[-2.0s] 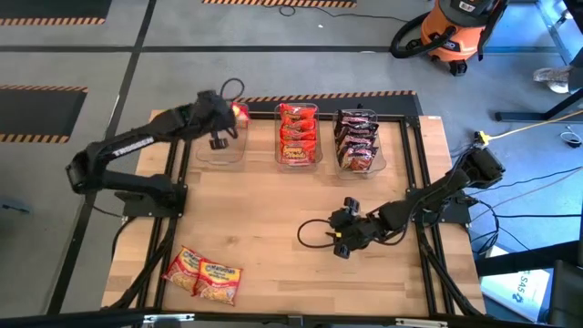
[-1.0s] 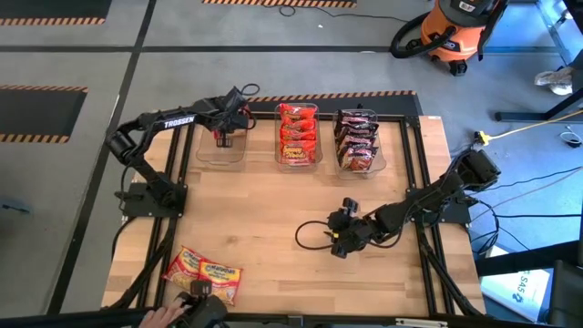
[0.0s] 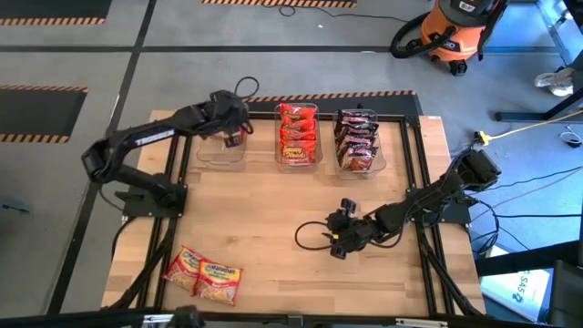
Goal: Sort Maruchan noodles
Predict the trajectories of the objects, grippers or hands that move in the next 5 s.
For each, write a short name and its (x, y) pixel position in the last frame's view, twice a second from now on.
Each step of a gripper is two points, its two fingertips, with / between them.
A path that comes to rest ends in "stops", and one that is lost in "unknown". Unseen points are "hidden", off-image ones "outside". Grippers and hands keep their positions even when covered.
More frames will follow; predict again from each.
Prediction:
red and yellow Maruchan noodle packet: (217, 282) (217, 282) (217, 282) (219, 282) (235, 280) (266, 261) (269, 261) (271, 261) (272, 262) (271, 268) (271, 273)
robot's left gripper: (234, 112)/(236, 119) (239, 185)/(241, 191) (215, 239)/(217, 247) (207, 283)/(209, 292) (229, 275)/(227, 284) (261, 256)/(259, 265) (257, 265)/(256, 274) (261, 259)/(260, 267) (264, 255)/(264, 264) (255, 258)/(254, 267) (263, 264)/(260, 279)
robot's right gripper: (322, 234)/(325, 222) (309, 240)/(312, 228) (294, 261)/(294, 249) (281, 270)/(283, 257) (284, 268)/(285, 255) (280, 263)/(283, 253) (278, 261)/(285, 249) (274, 264)/(280, 254) (275, 263)/(278, 256) (274, 270)/(275, 265) (272, 278)/(272, 271)

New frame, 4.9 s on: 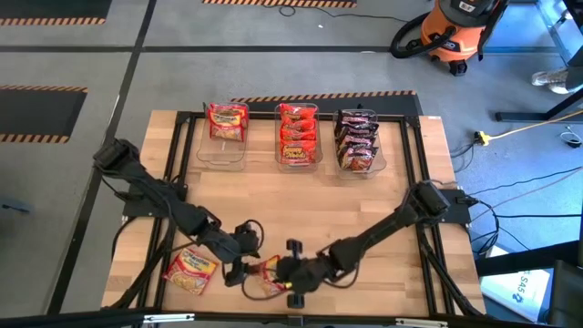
red and yellow Maruchan noodle packet: (271, 273) (271, 271) (273, 269) (278, 267) (285, 265) (291, 263) (292, 254) stops
robot's left gripper: (259, 258)/(258, 272) (265, 268)/(262, 283) (265, 271)/(263, 279) (268, 268)/(266, 276) (283, 265)/(280, 274) (290, 262)/(287, 272) (293, 254)/(291, 264) (296, 250)/(294, 259) (288, 247)/(283, 264) (281, 235)/(275, 253) (293, 244)/(287, 262)
robot's right gripper: (273, 278)/(273, 271) (266, 276)/(266, 269) (266, 278)/(267, 267) (308, 281)/(308, 264) (304, 295)/(306, 280) (294, 281)/(295, 267) (292, 276)/(293, 259) (286, 265)/(288, 251) (287, 263)/(288, 254) (291, 265)/(292, 258) (291, 265)/(293, 258)

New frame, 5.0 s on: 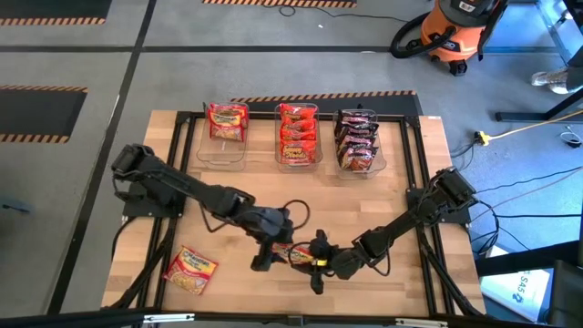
red and yellow Maruchan noodle packet: (293, 253) (293, 253) (290, 251) (274, 236) (253, 194) (234, 141) (223, 133) stops
robot's left gripper: (293, 244)/(287, 262) (295, 249)/(291, 264) (294, 252)/(292, 259) (274, 235)/(272, 242) (250, 197)/(249, 204) (236, 143)/(237, 149) (223, 124)/(225, 130) (233, 133)/(234, 139) (233, 136)/(234, 142) (230, 131)/(232, 141) (227, 127)/(230, 136)
robot's right gripper: (291, 265)/(293, 258) (291, 263)/(292, 256) (290, 269)/(292, 257) (308, 271)/(310, 252) (308, 259)/(311, 242) (305, 246)/(308, 230) stops

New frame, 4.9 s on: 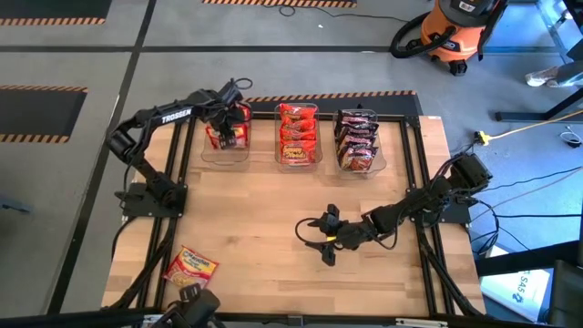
red and yellow Maruchan noodle packet: (189, 271) (189, 271) (189, 271) (189, 271) (189, 271) (205, 273) (231, 276) (278, 258) stops
robot's left gripper: (228, 128)/(231, 138) (233, 125)/(237, 135) (241, 163)/(243, 173) (213, 224)/(215, 235) (187, 259)/(192, 271) (182, 265)/(183, 278) (225, 266)/(222, 279) (273, 254)/(271, 266) (266, 260)/(266, 274) (271, 259)/(271, 272) (272, 260)/(273, 273)
robot's right gripper: (304, 243)/(307, 227) (304, 245)/(307, 229) (303, 257)/(305, 241) (297, 278)/(298, 260) (289, 279)/(290, 261) (289, 277)/(291, 258) (289, 275)/(291, 257) (285, 269)/(288, 252) (286, 255)/(292, 243) (286, 261)/(292, 251) (282, 266)/(287, 257)

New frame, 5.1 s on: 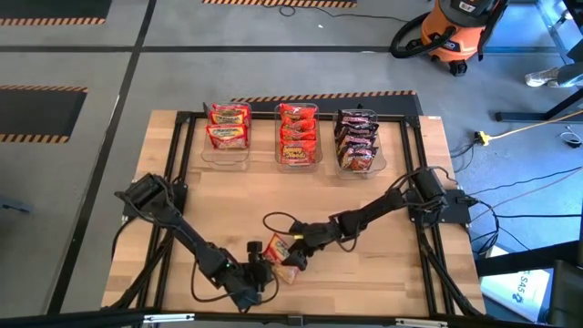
red and yellow Maruchan noodle packet: (280, 259) (282, 258) (281, 259) (278, 261) (273, 264) (266, 260) (266, 254) (272, 252) stops
robot's left gripper: (273, 260)/(273, 273) (273, 263)/(273, 276) (273, 263)/(273, 276) (273, 263)/(273, 276) (269, 261)/(269, 275) (257, 248)/(257, 263) (263, 239)/(263, 256) (264, 245)/(264, 262) (261, 254)/(262, 271) (268, 261)/(269, 277) (267, 263)/(267, 280)
robot's right gripper: (281, 267)/(285, 258) (290, 252)/(297, 241) (287, 261)/(293, 250) (281, 268)/(286, 259) (279, 266)/(280, 264) (274, 259)/(274, 259) (274, 254)/(274, 254) (276, 254)/(276, 254) (294, 248)/(294, 248) (288, 242)/(293, 234) (281, 251)/(290, 240)

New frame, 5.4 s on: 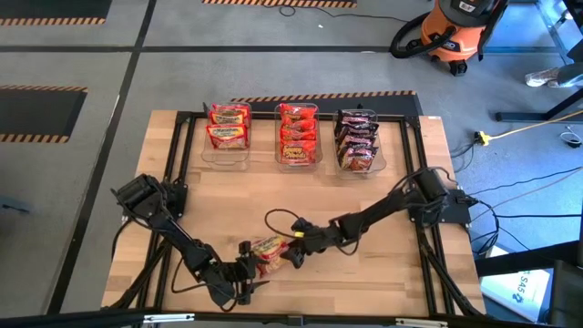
red and yellow Maruchan noodle packet: (269, 255) (266, 259) (263, 263) (259, 263) (254, 263) (255, 266) (258, 270) (262, 274) (260, 278) (257, 278) (254, 273)
robot's left gripper: (266, 263)/(267, 280) (266, 265)/(266, 281) (268, 267)/(267, 284) (259, 271)/(255, 289) (248, 281)/(241, 298) (257, 275)/(251, 292) (259, 272)/(254, 289) (261, 262)/(260, 278) (260, 265)/(258, 280) (254, 253)/(252, 269) (253, 260)/(251, 276)
robot's right gripper: (279, 255)/(286, 247) (269, 264)/(275, 255) (268, 264)/(272, 258) (269, 263)/(270, 260) (262, 266)/(262, 262) (271, 273)/(272, 267) (272, 281)/(273, 276) (268, 276)/(269, 270) (266, 277)/(267, 272) (266, 281)/(267, 275) (261, 277)/(261, 272)

